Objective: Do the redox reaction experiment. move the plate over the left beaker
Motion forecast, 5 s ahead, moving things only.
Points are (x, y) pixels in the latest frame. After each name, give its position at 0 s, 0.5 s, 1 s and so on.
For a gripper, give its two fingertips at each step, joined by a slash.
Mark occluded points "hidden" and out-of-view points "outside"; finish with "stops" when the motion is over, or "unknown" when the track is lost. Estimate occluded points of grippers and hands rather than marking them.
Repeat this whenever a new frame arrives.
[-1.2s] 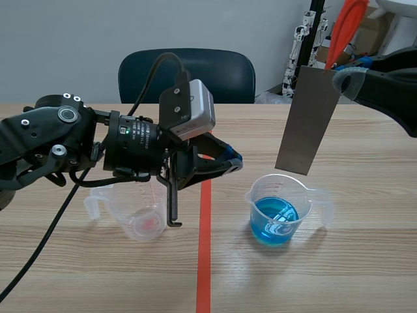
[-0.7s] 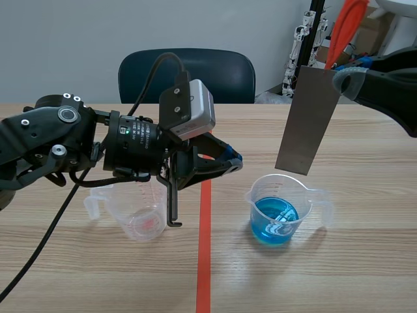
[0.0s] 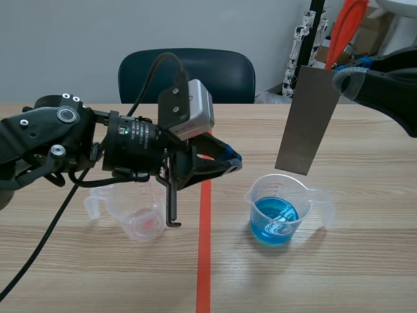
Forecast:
metal plate with red loop: (308, 116) (291, 111) (273, 106) (222, 98) (176, 104) (140, 112) (122, 118) (120, 115) stops
robot's left gripper: (234, 155)/(234, 155) (172, 163)/(172, 163) (86, 210)/(86, 210) (50, 291)/(50, 291) outside (33, 292)/(49, 302) outside/(54, 289) (16, 277)/(71, 298) (14, 276)/(72, 299) stops
robot's right gripper: (343, 76)/(343, 75) (335, 79)/(335, 78) (304, 65)/(304, 64) (248, 55)/(248, 55) (194, 63)/(194, 62) (153, 66)/(153, 66) (131, 72)/(131, 72) (127, 70)/(127, 69) stops

